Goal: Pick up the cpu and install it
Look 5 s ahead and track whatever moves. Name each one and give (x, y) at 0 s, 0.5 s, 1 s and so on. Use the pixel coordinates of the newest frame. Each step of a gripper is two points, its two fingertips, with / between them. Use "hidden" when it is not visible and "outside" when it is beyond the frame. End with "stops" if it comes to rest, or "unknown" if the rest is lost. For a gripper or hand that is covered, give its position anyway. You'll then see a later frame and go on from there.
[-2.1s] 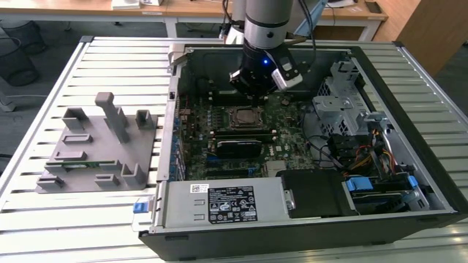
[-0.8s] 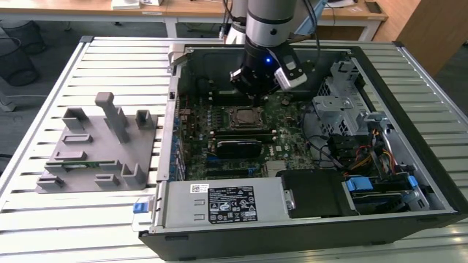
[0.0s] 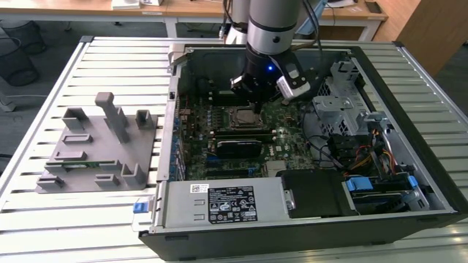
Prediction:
gripper: (256, 114)/(255, 114) (255, 116)/(255, 116) (255, 117)/(255, 117) (254, 118)/(253, 118) (251, 120)/(250, 120) (249, 122)/(249, 122) (245, 123)/(244, 123) stops

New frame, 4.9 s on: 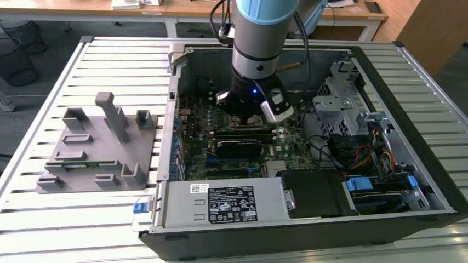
gripper: (243, 125)/(242, 125) (240, 126)/(240, 126) (239, 127)/(239, 127) (237, 129)/(237, 129) (236, 131)/(236, 131) (235, 130)/(235, 130) (234, 130)/(234, 130) stops

